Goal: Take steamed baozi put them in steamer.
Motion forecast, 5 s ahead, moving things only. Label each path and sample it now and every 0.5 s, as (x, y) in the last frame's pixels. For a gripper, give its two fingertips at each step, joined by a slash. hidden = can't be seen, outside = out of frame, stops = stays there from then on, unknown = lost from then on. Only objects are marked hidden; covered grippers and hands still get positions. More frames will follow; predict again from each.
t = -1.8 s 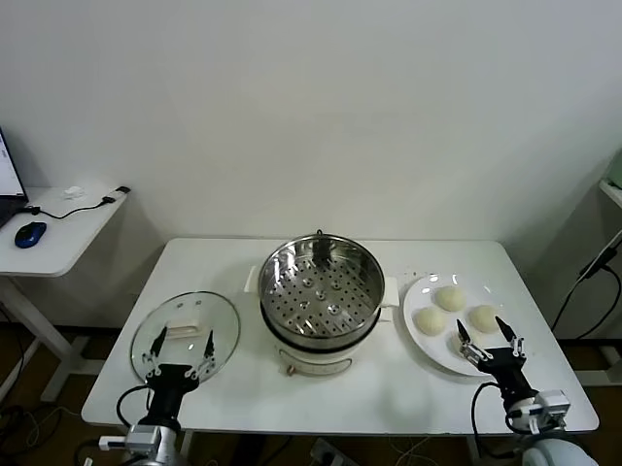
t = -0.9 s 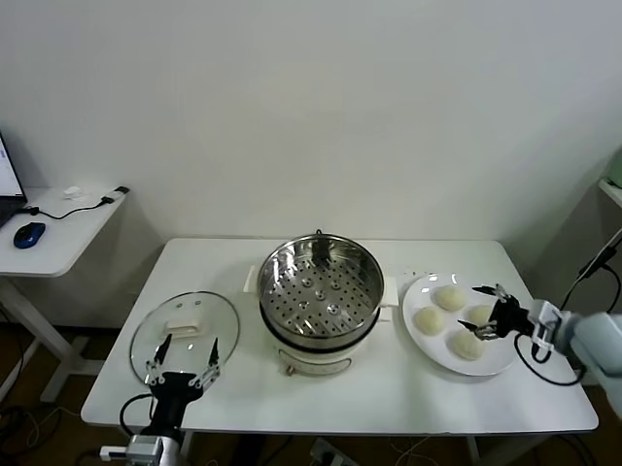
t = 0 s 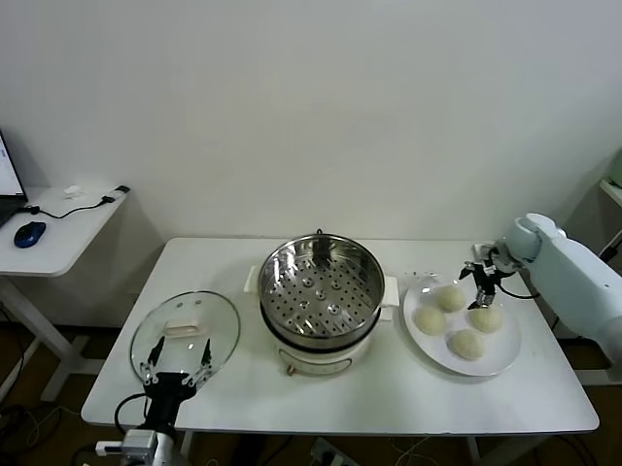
white steamed baozi: (450, 298) (450, 298) (449, 298) (452, 284) (408, 240) (355, 223) (322, 256) (320, 268) stops
robot's left gripper: (161, 338)/(205, 340) (162, 338)/(205, 340) (160, 340)/(204, 342) (158, 343)/(202, 345) (160, 346)/(204, 348) (158, 349)/(203, 351) (158, 351)/(202, 353) stops
robot's right gripper: (459, 281)/(466, 310) (452, 285)/(459, 310) (452, 287)/(458, 307) (447, 257)/(456, 276) (384, 199)/(404, 215) (320, 231)/(346, 236) (311, 260)/(335, 262) (307, 263)/(339, 267) (324, 229)/(359, 241) (409, 224)/(426, 256) (437, 278)/(447, 310)

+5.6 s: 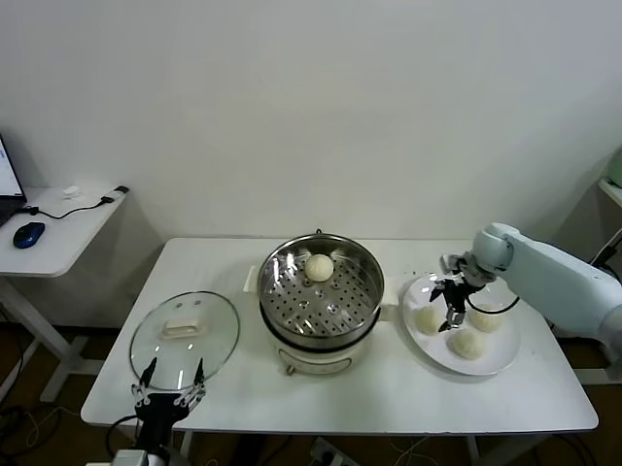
white steamed baozi: (430, 320) (429, 320) (427, 310) (419, 275) (365, 227) (337, 251) (309, 274) (286, 293) stops
robot's left gripper: (154, 359)/(199, 359) (156, 360)/(200, 360) (155, 360)/(199, 361) (160, 359)/(204, 360) (168, 359)/(212, 362) (168, 360)/(212, 364) (167, 360)/(211, 363) (169, 360)/(213, 363) (172, 360)/(215, 364) (169, 365)/(213, 368) (164, 368)/(209, 370)
robot's right gripper: (433, 303)/(440, 333) (431, 309)/(435, 331) (434, 301)/(437, 319) (418, 239)/(420, 259) (346, 223)/(348, 244) (302, 261)/(303, 282) (292, 284)/(293, 307) (299, 272)/(300, 304) (362, 254)/(367, 287) (445, 287)/(453, 322) (475, 318)/(484, 353)

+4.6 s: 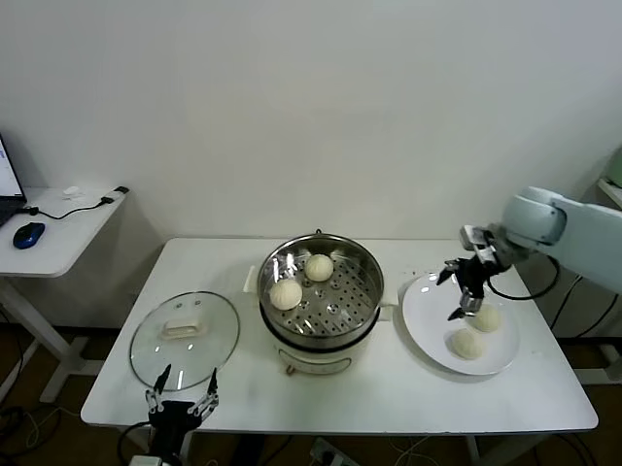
white steamed baozi: (468, 344) (468, 344) (468, 344) (466, 342) (455, 315) (413, 267) (355, 272) (326, 309) (320, 323) (316, 319) (316, 319)
robot's left gripper: (168, 365)/(212, 368) (164, 369)/(208, 371) (165, 370)/(209, 372) (165, 371)/(209, 373) (164, 372)/(208, 374) (164, 373)/(209, 375) (161, 375)/(205, 377) (158, 379)/(202, 381) (157, 385)/(202, 387) (160, 384)/(204, 386) (164, 384)/(208, 386)
robot's right gripper: (453, 295)/(462, 329) (476, 322)/(486, 356) (468, 325)/(477, 358) (466, 332)/(472, 353) (453, 304)/(462, 324) (392, 240)/(415, 253) (328, 274)/(353, 275) (309, 317)/(334, 315) (303, 320)/(341, 317) (320, 271)/(359, 278) (416, 237)/(440, 268)

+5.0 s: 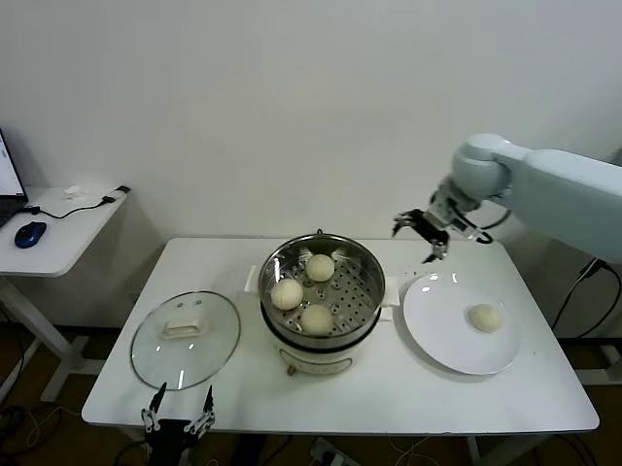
white steamed baozi: (485, 317) (485, 317) (485, 317) (485, 317) (482, 311) (459, 276) (405, 229) (356, 253) (353, 282) (351, 286) (350, 290)
robot's left gripper: (164, 384)/(208, 386) (162, 385)/(206, 387) (164, 384)/(208, 386) (163, 386)/(207, 388) (164, 387)/(208, 389) (167, 385)/(211, 387) (181, 383)/(225, 388) (194, 383)/(237, 390) stops
robot's right gripper: (416, 237)/(440, 268) (482, 282)/(495, 314) (496, 296)/(505, 327) (487, 304)/(495, 334) (487, 305)/(492, 325) (465, 257)/(468, 277) (398, 214)/(399, 234) (358, 250)/(360, 271) (358, 276)/(361, 297) (354, 275)/(357, 304) (358, 258)/(361, 290)

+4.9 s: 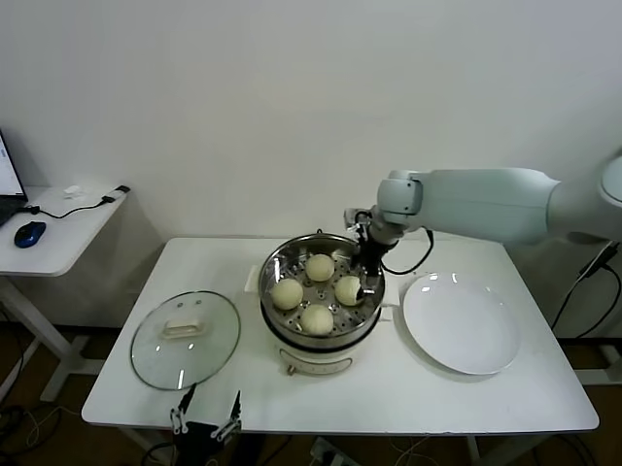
glass lid with white handle: (185, 340) (185, 340) (185, 340) (185, 340) (185, 340) (185, 340) (185, 340) (185, 340) (182, 337) (174, 323) (164, 307)
robot's left gripper: (194, 384)/(237, 391) (189, 379)/(232, 386) (181, 371)/(225, 377) (171, 357)/(216, 366) (160, 331)/(190, 353) (170, 317)/(184, 339) (171, 308)/(180, 330) (172, 299)/(181, 319) (175, 301)/(180, 311) (172, 303)/(173, 305) (138, 291)/(139, 293)
robot's right gripper: (357, 265)/(361, 297) (365, 238)/(364, 272) (374, 224)/(356, 257) (408, 230)/(378, 253) (477, 271)/(442, 281) (501, 296)/(463, 301) (506, 303)/(468, 307) (507, 306)/(469, 310) (505, 309)/(468, 313) (507, 306)/(469, 310) (508, 298)/(471, 303)

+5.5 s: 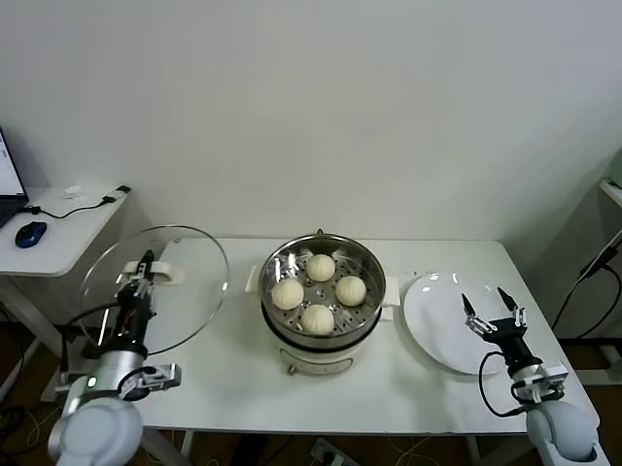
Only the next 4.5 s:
glass lid with white handle: (155, 290) (224, 285) (294, 279) (312, 280) (316, 282) (321, 284) stops
robot's left gripper: (142, 256)/(144, 259) (221, 240)/(222, 243) (290, 240)/(291, 243) (319, 245)/(319, 248) (317, 249)/(317, 251) (319, 250)/(319, 252) (321, 248)/(321, 256) (317, 238)/(321, 264) (286, 247)/(295, 276) (213, 246)/(243, 270)
robot's right gripper: (500, 288)/(464, 294) (499, 282)/(463, 287) (508, 283)/(472, 288) (516, 284)/(479, 289) (517, 286)/(480, 290) (519, 288)/(482, 292) (521, 287)/(483, 291) (519, 286)/(483, 290) (523, 285)/(485, 288) (517, 286)/(480, 291)

